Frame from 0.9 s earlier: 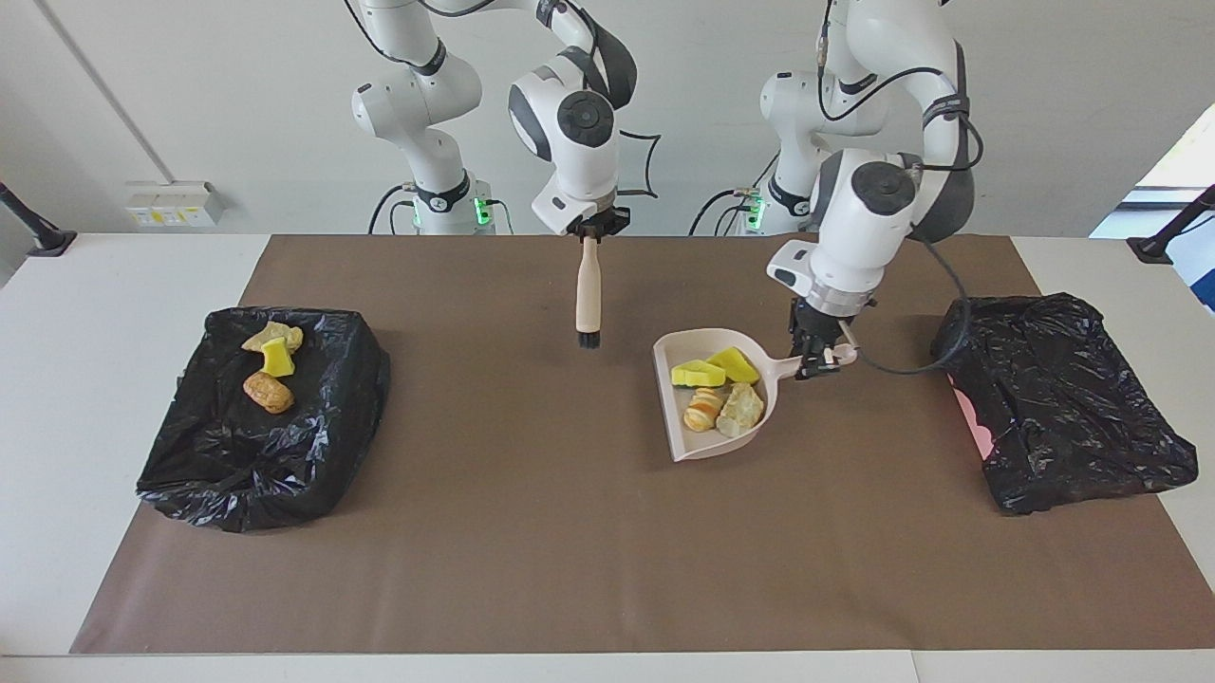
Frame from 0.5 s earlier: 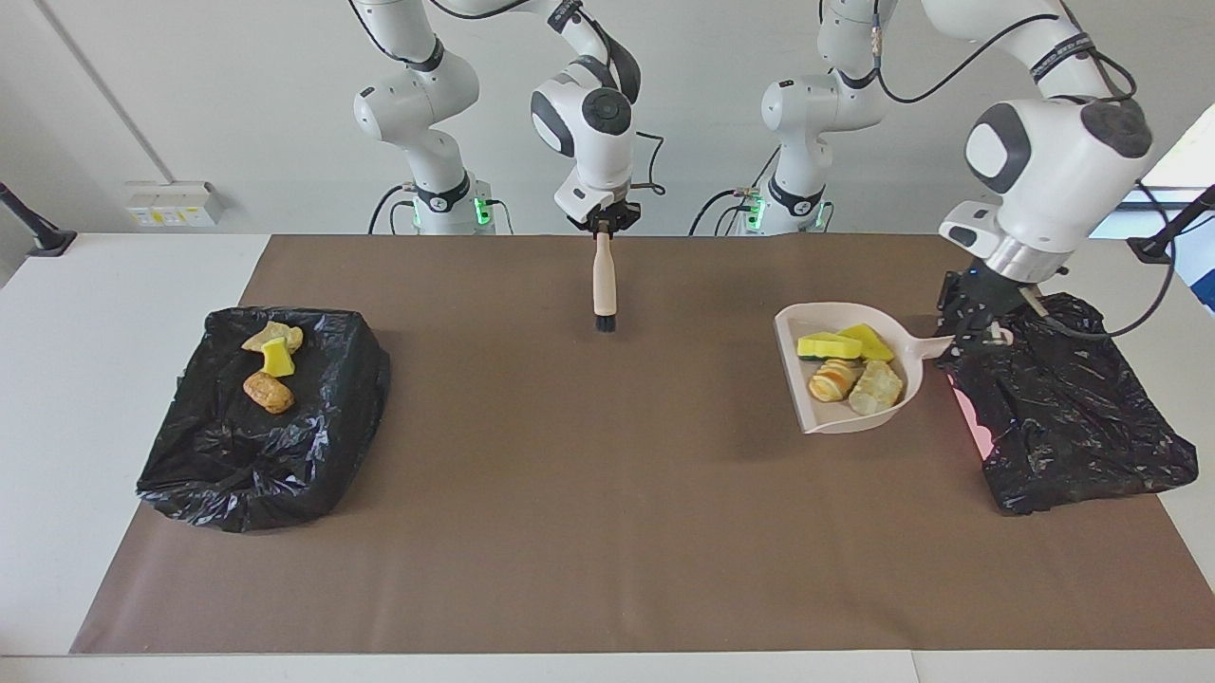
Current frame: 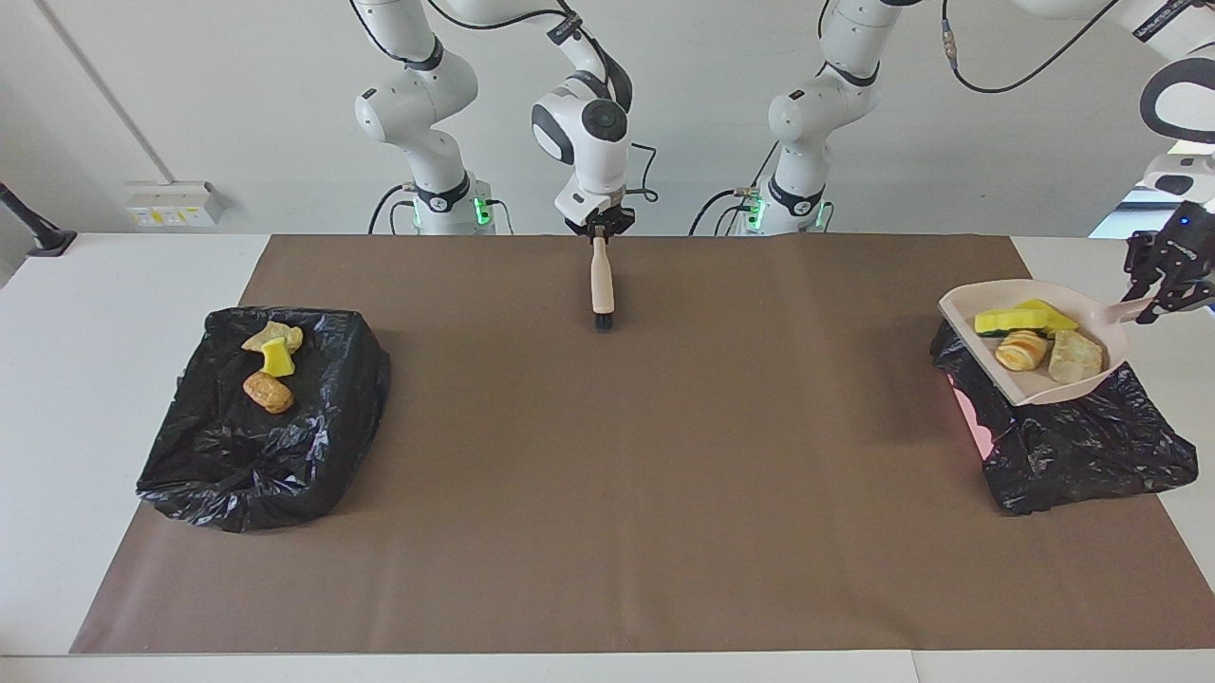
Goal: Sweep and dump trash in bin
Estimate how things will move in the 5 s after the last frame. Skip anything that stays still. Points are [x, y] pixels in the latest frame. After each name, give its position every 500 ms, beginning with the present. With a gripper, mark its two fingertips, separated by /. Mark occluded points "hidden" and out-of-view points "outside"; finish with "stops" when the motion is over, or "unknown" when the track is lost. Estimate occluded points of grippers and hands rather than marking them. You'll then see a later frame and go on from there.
pale pink dustpan: [1040, 340] [1157, 338] [1182, 331] [1196, 324] [1167, 328] [1069, 368] [916, 407] [762, 428] [655, 446] [619, 460] [611, 472]
yellow and green sponge strip: [1008, 323] [1115, 321] [1062, 339] [1021, 353] [1021, 353] hidden [1021, 353] stops
yellow sponge chunk: [1046, 315] [1155, 309] [1135, 307] [1107, 312] [1075, 330] hidden [1076, 338] stops
orange striped croissant: [1021, 351] [1136, 349] [1098, 366] [1069, 379] [1069, 379] hidden [1069, 379] stops
pale bread piece: [1075, 357] [1191, 349] [1110, 370] [1048, 385] stops
robot's left gripper: [1130, 307]/[1145, 321] outside outside outside outside [1149, 286]/[1172, 298] [937, 332]/[958, 340] [755, 350]/[774, 353] [643, 365]/[661, 367] [600, 404]/[619, 405] [591, 404]/[629, 406]
robot's right gripper: [593, 242]/[605, 241] [589, 241]/[611, 241] [582, 252]/[627, 250] [535, 300]/[586, 296] [454, 330]/[512, 332] [367, 282]/[433, 286] [287, 215]/[356, 222] [262, 218]/[331, 224] [265, 224]/[334, 229] [281, 224]/[350, 228] [276, 224]/[345, 228]

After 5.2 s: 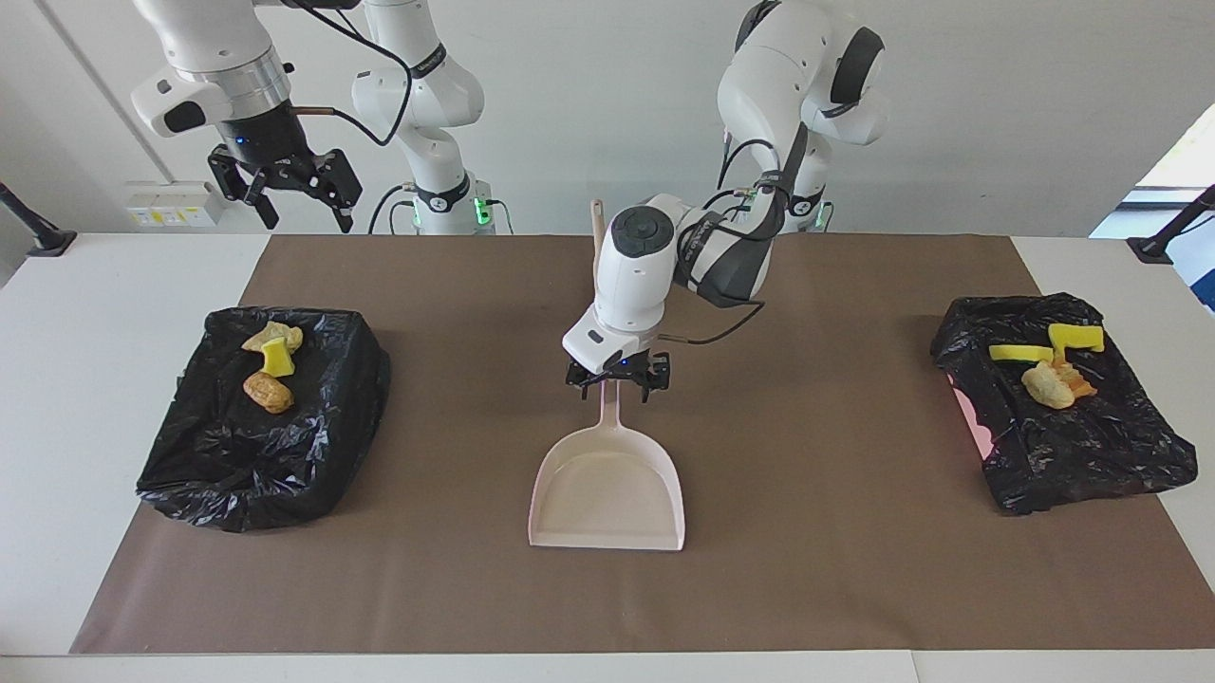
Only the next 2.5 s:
robot's left gripper: [587, 397]/[640, 400] [703, 332]/[764, 340] [845, 259]/[913, 270] [910, 211]/[982, 222] stops

